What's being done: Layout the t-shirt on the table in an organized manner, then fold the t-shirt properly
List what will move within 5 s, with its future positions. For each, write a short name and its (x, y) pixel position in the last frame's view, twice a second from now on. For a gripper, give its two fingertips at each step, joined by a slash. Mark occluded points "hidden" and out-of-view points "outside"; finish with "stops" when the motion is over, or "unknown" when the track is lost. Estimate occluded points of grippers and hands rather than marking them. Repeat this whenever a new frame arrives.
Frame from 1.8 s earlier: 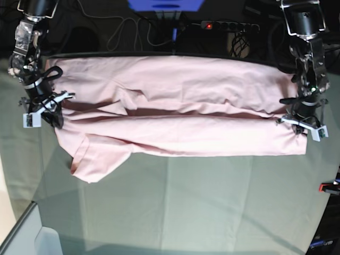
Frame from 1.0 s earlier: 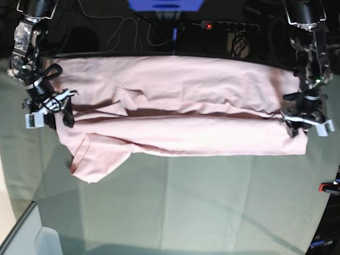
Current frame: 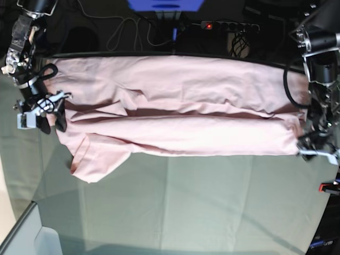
pink t-shirt: (169, 110) (169, 110) (169, 110) (169, 110) (169, 110) (169, 110) (169, 110) (169, 111) (170, 116) (173, 123) (169, 121)
robot's left gripper: (315, 149)/(305, 157) (306, 144)/(297, 151) (302, 147)/(301, 148) (302, 147)/(301, 148) (302, 147)/(301, 147) (302, 147)/(301, 147) (302, 147)/(301, 147) (302, 147)/(301, 147) (305, 171)/(304, 171) (318, 180)/(318, 180) (320, 166)/(320, 167)
robot's right gripper: (64, 128)/(51, 129) (64, 128)/(50, 130) (84, 150)/(70, 153) (87, 157)/(74, 159) (82, 159)/(70, 160) (79, 149)/(68, 150) (78, 149)/(67, 148) (73, 148)/(72, 148) (66, 178)/(66, 178) (61, 188)/(60, 188) (60, 175)/(59, 175)

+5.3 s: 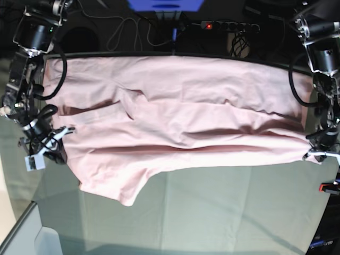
pink t-shirt: (166, 119) (166, 119) (166, 119) (166, 119) (166, 118) (166, 119) (168, 116) (168, 109) (167, 106) stops
robot's left gripper: (319, 159)/(319, 159) (315, 159)/(315, 159) (315, 157)/(315, 158) (314, 153)/(314, 154) (314, 153)/(314, 154) (315, 157)/(314, 158) (316, 155)/(316, 155) (316, 147)/(315, 147) (315, 139)/(314, 139) (313, 124)/(312, 124) (312, 124)/(312, 124)
robot's right gripper: (65, 160)/(64, 160) (79, 177)/(67, 180) (80, 177)/(67, 176) (88, 168)/(76, 167) (83, 168)/(83, 168) (76, 173)/(75, 173) (58, 154)/(58, 154) (60, 123)/(59, 123) (45, 103)/(44, 103) (53, 101)/(52, 101) (65, 114)/(53, 115)

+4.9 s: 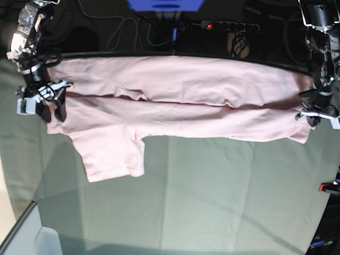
pink t-shirt: (167, 104) (167, 104) (167, 103) (167, 102) (167, 101) (166, 100) (166, 99) (166, 99) (166, 99) (166, 98) (171, 95)
robot's left gripper: (312, 123)/(312, 124) (312, 124)/(312, 124) (313, 124)/(312, 124) (317, 125)/(316, 125) (315, 119)/(314, 119) (313, 114)/(304, 121) (314, 111)/(303, 119) (323, 110)/(313, 120) (322, 107)/(312, 117) (323, 109)/(313, 119) (328, 115)/(318, 125)
robot's right gripper: (63, 117)/(51, 117) (70, 116)/(58, 117) (54, 111)/(53, 111) (55, 99)/(54, 99) (60, 90)/(59, 90) (58, 82)/(56, 82) (42, 101)/(27, 100) (77, 153)/(63, 154) (86, 144)/(76, 145) (66, 141)/(66, 141) (52, 99)/(51, 99)

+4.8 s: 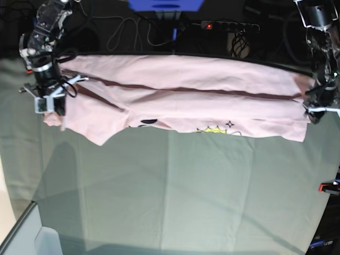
pink t-shirt: (170, 96) (173, 95) (173, 95) (173, 95) (171, 95) (161, 95) (151, 95) (143, 94) (139, 94) stops
robot's left gripper: (324, 112)/(314, 121) (328, 112)/(314, 126) (327, 110)/(312, 124) (313, 103)/(298, 116) (306, 105)/(299, 110) (298, 113)/(296, 114) (250, 127)/(248, 127) (178, 109)/(176, 108) (159, 106)/(156, 105) (152, 98)/(138, 90) (189, 109)/(175, 102)
robot's right gripper: (62, 112)/(62, 112) (60, 85)/(60, 85) (71, 76)/(60, 76) (71, 76)/(60, 75) (71, 76)/(60, 75) (71, 76)/(60, 76) (71, 77)/(59, 76) (71, 77)/(59, 76) (71, 77)/(59, 76) (71, 77)/(59, 76) (65, 84)/(52, 83)

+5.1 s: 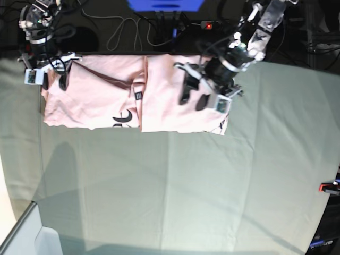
pink t-shirt: (138, 94) (138, 94) (138, 94) (138, 94) (137, 95) (141, 96) (166, 98) (178, 98) (181, 97) stops
robot's left gripper: (199, 108)/(185, 103) (266, 124)/(253, 126) (284, 126)/(272, 129) (284, 126)/(272, 128) (290, 126)/(277, 130) (306, 121)/(295, 125) (328, 101)/(318, 106) (332, 84)/(323, 91) (332, 79)/(322, 85) (333, 85)/(323, 92) (288, 92)/(274, 98)
robot's right gripper: (65, 86)/(47, 85) (61, 94)/(42, 92) (71, 91)/(52, 89) (77, 92)/(58, 90) (68, 92)/(66, 92) (65, 113)/(62, 114) (153, 109)/(149, 111) (196, 112)/(193, 114) (211, 102)/(206, 108) (215, 105)/(198, 123) (157, 110)/(137, 121)

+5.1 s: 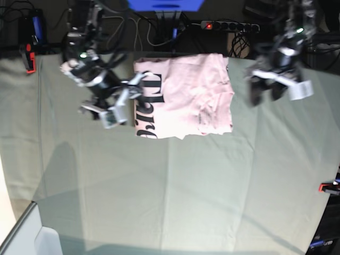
pink t-shirt: (182, 96) (182, 96) (184, 96) (175, 100) (156, 118) (143, 123) (140, 125) stops
robot's left gripper: (270, 99)/(251, 104) (232, 94)/(211, 99) (227, 99)/(218, 101) (214, 107)/(212, 107) (182, 152)/(180, 151) (139, 152)/(138, 149) (133, 154)/(130, 145) (143, 195)/(135, 185) (192, 196)/(182, 188) (313, 137)/(302, 137) (328, 105)/(319, 107)
robot's right gripper: (143, 111)/(123, 120) (96, 109)/(77, 115) (87, 104)/(68, 108) (76, 104)/(56, 109) (54, 96)/(34, 98) (36, 86)/(17, 85) (39, 86)/(20, 85) (44, 88)/(25, 88) (77, 108)/(60, 111) (148, 105)/(147, 105) (161, 89)/(161, 90)

